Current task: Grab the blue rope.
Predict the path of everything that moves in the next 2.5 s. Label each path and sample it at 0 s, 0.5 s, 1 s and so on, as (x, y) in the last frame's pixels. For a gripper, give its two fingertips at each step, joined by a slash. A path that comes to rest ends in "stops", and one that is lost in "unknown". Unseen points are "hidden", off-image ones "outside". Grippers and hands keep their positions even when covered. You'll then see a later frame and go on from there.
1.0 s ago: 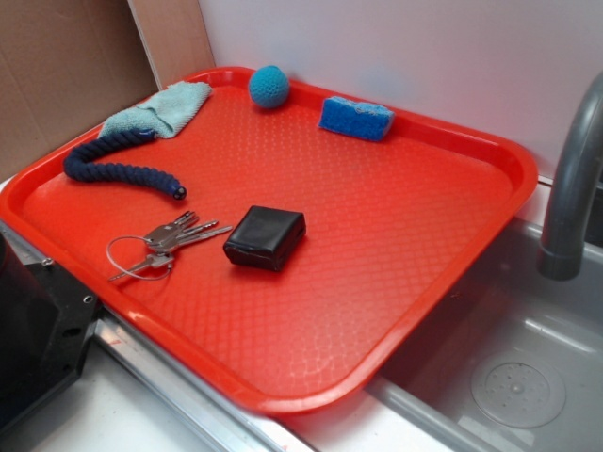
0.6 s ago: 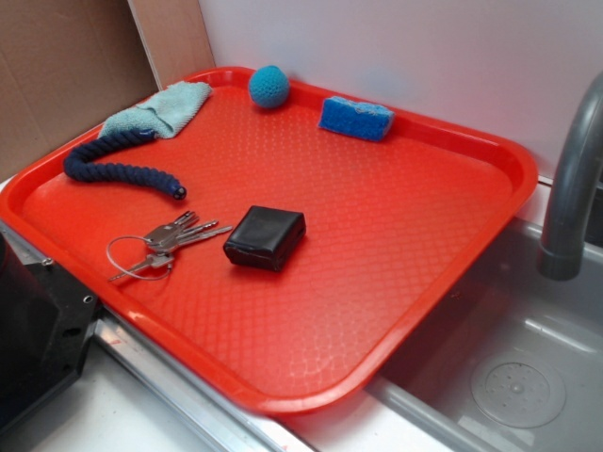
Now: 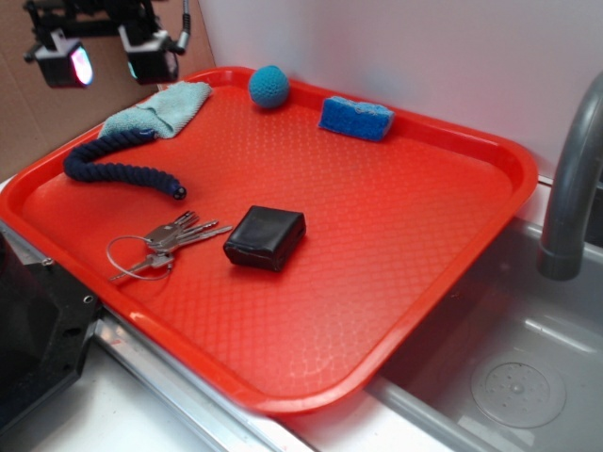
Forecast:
dark blue rope: (111, 166) (111, 166) (111, 166) (134, 152) (168, 140) (181, 117)
light teal cloth: (159, 112) (159, 112) (159, 112) (162, 109) (165, 102) (164, 100)
robot's right gripper: (97, 92)/(167, 85) (101, 155)/(169, 134) (129, 179)/(194, 164) (155, 169)/(208, 159) (232, 155)/(258, 154) (220, 124)/(240, 129)

